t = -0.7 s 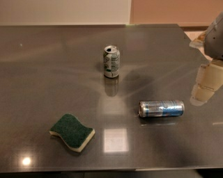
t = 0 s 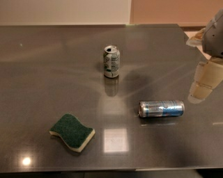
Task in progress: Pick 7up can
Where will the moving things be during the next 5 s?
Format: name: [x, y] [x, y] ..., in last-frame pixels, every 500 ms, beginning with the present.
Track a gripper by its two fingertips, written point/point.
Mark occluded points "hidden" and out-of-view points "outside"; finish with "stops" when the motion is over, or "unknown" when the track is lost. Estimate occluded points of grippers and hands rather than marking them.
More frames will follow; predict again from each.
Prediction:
silver and green 7up can: [111, 62] [111, 62] [111, 62] [111, 62] [111, 62] [111, 62] [111, 62] [111, 61] [111, 61] [113, 58] [116, 51]
robot gripper: [194, 100]/[188, 43] [180, 94]/[176, 41] [164, 88]/[164, 40] [148, 81]/[151, 39] [131, 75]/[139, 38] [122, 73]/[129, 42] [113, 71]/[119, 46] [110, 68]/[114, 48] [109, 64]/[112, 54] [111, 61]/[114, 50] [115, 55]/[117, 43]

